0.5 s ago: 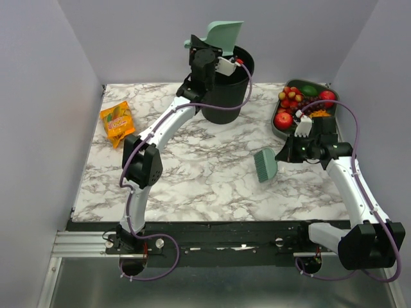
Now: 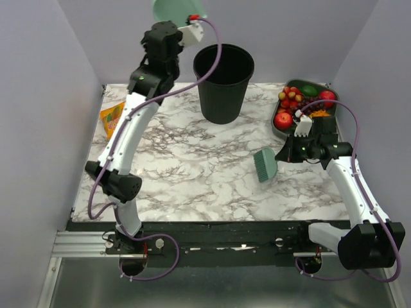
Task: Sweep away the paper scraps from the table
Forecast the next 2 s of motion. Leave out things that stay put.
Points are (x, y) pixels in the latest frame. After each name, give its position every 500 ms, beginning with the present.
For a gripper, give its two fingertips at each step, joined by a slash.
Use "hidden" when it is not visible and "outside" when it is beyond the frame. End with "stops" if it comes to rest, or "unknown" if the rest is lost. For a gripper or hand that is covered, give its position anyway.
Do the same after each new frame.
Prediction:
mint green dustpan: (176, 12) (171, 127) (180, 160) (181, 166) (181, 166)
mint green hand brush: (268, 164) (254, 170) (252, 178) (253, 182) (253, 183)
robot's left gripper: (148, 34)/(153, 40) (149, 150)/(154, 153) (160, 177)/(164, 180) (160, 176)/(168, 183) (154, 165)/(169, 178)
robot's right gripper: (277, 157)/(277, 157) (264, 159)/(264, 159) (262, 168)/(262, 168) (261, 171)/(266, 172) (270, 158)/(287, 156)

